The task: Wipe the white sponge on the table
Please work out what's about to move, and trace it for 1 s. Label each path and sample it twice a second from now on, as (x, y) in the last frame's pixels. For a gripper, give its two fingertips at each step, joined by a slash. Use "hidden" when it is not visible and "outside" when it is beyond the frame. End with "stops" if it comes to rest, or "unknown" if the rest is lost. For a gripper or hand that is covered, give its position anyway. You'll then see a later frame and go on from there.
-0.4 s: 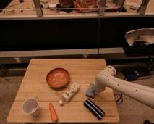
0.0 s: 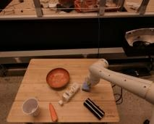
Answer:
blue-white sponge: (86, 87) (88, 79) (95, 79)
robot's right gripper: (89, 86)/(88, 85) (90, 78)/(89, 78) (98, 80)/(97, 79)

